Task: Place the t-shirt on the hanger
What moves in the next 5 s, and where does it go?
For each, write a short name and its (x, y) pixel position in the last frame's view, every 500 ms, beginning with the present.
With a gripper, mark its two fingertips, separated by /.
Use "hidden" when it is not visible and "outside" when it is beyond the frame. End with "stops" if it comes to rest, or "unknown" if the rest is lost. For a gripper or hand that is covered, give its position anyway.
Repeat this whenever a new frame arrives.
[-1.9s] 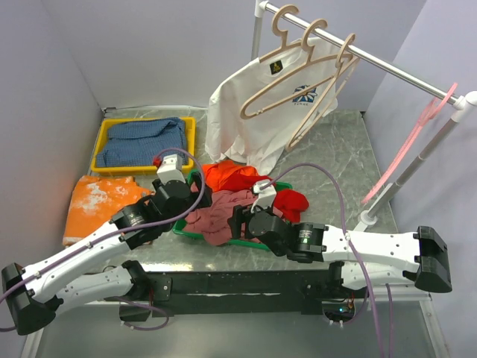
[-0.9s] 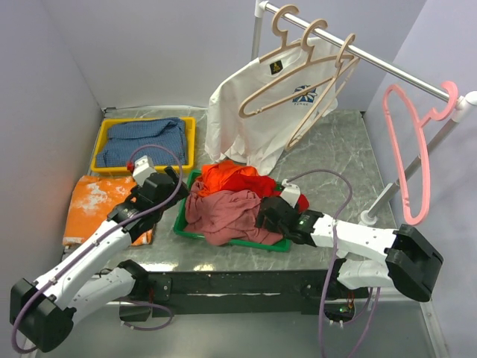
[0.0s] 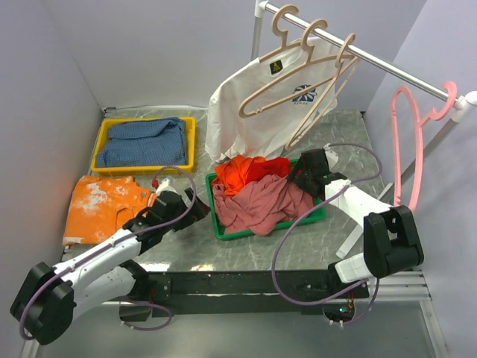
dusty pink t-shirt: (261, 206) (261, 206) (271, 201) (301, 191) (307, 189) (307, 189) (307, 189) (293, 184) (300, 165) (300, 135) (295, 126)
green plastic bin: (265, 198) (265, 198) (278, 195) (304, 186) (309, 184) stops
red and orange clothes: (265, 180) (265, 180) (274, 176) (301, 170) (305, 169) (305, 169) (305, 169) (305, 172) (305, 175) stops
robot's left gripper: (189, 219)/(208, 209) (186, 225)/(207, 217) (204, 221)/(227, 216) (238, 206)/(260, 202) (246, 201)/(268, 198) (229, 198)/(251, 196) (210, 193)/(232, 190) (203, 180)/(226, 176) (191, 169)/(213, 165) (178, 165)/(200, 159) (168, 161)/(190, 154)
robot's right gripper: (291, 177)/(308, 188) (283, 176)/(300, 185) (281, 190)/(299, 198) (290, 193)/(309, 202) (301, 190)/(310, 195) (295, 191)/(295, 191) (288, 176)/(288, 176) (296, 137)/(296, 137) (301, 100)/(301, 100) (323, 44)/(323, 44) (305, 22)/(305, 22)

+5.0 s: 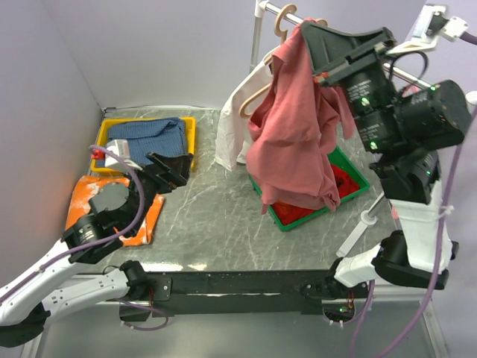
dusty pink t-shirt: (295, 126) (249, 119) (232, 141) (234, 198) (235, 219) (235, 219) (235, 219) (227, 209) (214, 193) (208, 181) (212, 192)
robot's left gripper: (168, 161)/(190, 154) (152, 159)/(172, 150) (141, 163)/(162, 153) (167, 194)/(190, 186) (189, 210)/(209, 206) (198, 204)/(210, 202) (201, 207)/(209, 206) (201, 204)/(201, 204) (168, 166)/(168, 166) (132, 110)/(132, 110) (158, 156)/(158, 156)
robot's right gripper: (305, 22)/(305, 22) (256, 9)/(256, 9) (234, 56)/(234, 56) (266, 197)/(268, 197) (267, 209)/(280, 208) (254, 234)/(266, 230) (254, 236)/(269, 231) (261, 218)/(261, 218) (251, 179)/(251, 179) (262, 125)/(262, 125) (257, 172)/(257, 172)

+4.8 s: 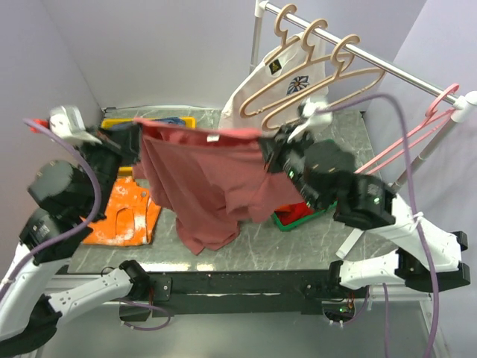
dusty pink t-shirt: (212, 179) (213, 219) (209, 222) stops
beige hanger: (297, 78) (297, 78) (297, 78) (297, 78) (298, 78) (298, 78) (299, 78) (299, 74) (294, 68) (276, 85) (244, 127)
robot's left gripper: (140, 122)/(140, 122) (188, 210)/(188, 210) (184, 191)/(193, 189) (202, 81)/(217, 85) (245, 88)/(254, 96) (261, 79)/(270, 88) (274, 94)/(279, 99) (277, 96)/(277, 96) (266, 94)/(267, 94) (244, 116)/(245, 116) (206, 159)/(207, 160)
robot's right gripper: (260, 137)/(260, 137) (261, 214)/(261, 214) (250, 213)/(266, 211) (251, 210)/(268, 208) (251, 209)/(269, 207) (251, 209)/(268, 208) (250, 210)/(267, 208) (252, 211)/(269, 209) (252, 211)/(269, 209) (257, 209)/(275, 207) (259, 208)/(277, 206)

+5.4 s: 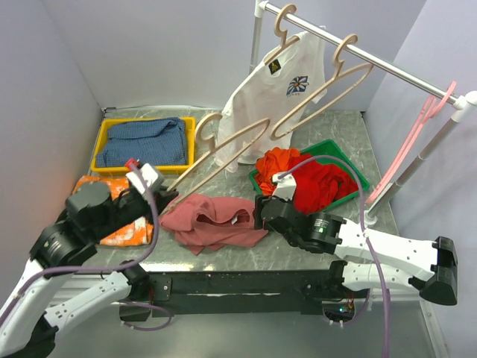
dusty pink t-shirt: (208, 222) (208, 222) (208, 222) (209, 221) (211, 219) (216, 218) (228, 220) (240, 221) (244, 220) stops
beige hanger: (214, 159) (189, 185) (192, 214) (197, 221) (201, 218) (205, 211) (225, 208) (250, 204) (256, 205) (259, 211) (258, 214)
robot's left gripper: (178, 190)/(178, 191) (144, 220)/(145, 221) (146, 241)/(147, 241) (152, 243)/(152, 244) (157, 237)/(158, 238) (155, 227)/(156, 228) (179, 227)/(179, 228) (212, 220)/(213, 220) (220, 220)/(221, 221) (223, 224)/(223, 225) (217, 203)/(230, 222)
robot's right gripper: (254, 213)/(272, 210) (245, 218)/(262, 214) (261, 206)/(261, 206) (262, 202)/(262, 202) (252, 192)/(252, 192) (215, 170)/(215, 170) (259, 184)/(259, 184) (268, 201)/(278, 198) (256, 197)/(272, 193) (248, 191)/(261, 188) (256, 191)/(260, 191)

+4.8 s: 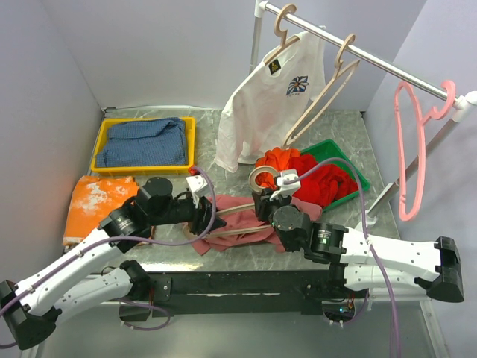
dusty pink t-shirt: (245, 222) (245, 223) (245, 223) (245, 223) (249, 224) (248, 222) (245, 222) (239, 215) (226, 206) (210, 195) (211, 184)
beige hanger: (258, 213) (258, 216) (261, 219) (262, 218) (267, 213) (267, 210) (266, 203) (260, 198) (241, 189) (211, 164) (219, 134)
robot's left gripper: (221, 213)/(226, 223) (199, 182)/(220, 190) (214, 205)/(231, 208) (231, 226)/(241, 228) (223, 216)/(223, 216) (202, 213)/(202, 213) (192, 211)/(192, 211) (179, 188)/(179, 188) (172, 174)/(172, 174) (167, 152)/(176, 155) (97, 91)/(120, 102)
robot's right gripper: (255, 191)/(258, 190) (257, 195)/(261, 194) (260, 198)/(264, 197) (261, 198)/(265, 196) (269, 193)/(273, 193) (273, 189)/(277, 188) (272, 182)/(277, 183) (271, 182)/(275, 183) (241, 171)/(246, 171) (205, 142)/(211, 141) (209, 95)/(215, 94)

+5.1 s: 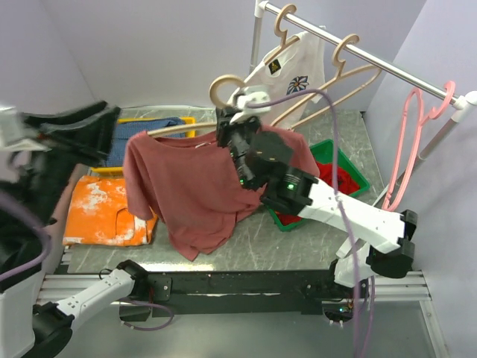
dusty pink t-shirt: (212, 181) (215, 191) (213, 193) (210, 196) (208, 193) (203, 178) (202, 166) (203, 163) (211, 189) (220, 199) (221, 204)
beige hanger: (222, 125) (219, 143) (218, 146) (214, 151) (211, 149) (208, 131) (218, 112) (223, 114) (221, 151) (227, 165) (227, 173)
robot's left gripper: (108, 100)/(120, 104) (152, 165)/(164, 164) (151, 173)/(165, 167) (140, 169)/(151, 162) (155, 159)/(155, 159) (158, 110)/(158, 110) (190, 100)/(190, 100) (166, 112)/(182, 125) (134, 139)/(152, 151) (170, 168)/(185, 185) (192, 196)/(193, 197)
robot's right gripper: (217, 108)/(222, 107) (212, 127)/(217, 126) (208, 133)/(213, 132) (205, 135)/(210, 135) (202, 133)/(207, 132) (195, 106)/(201, 105) (209, 89)/(214, 88) (213, 94)/(219, 93) (209, 132)/(214, 131) (216, 148)/(221, 146) (215, 157)/(219, 154)

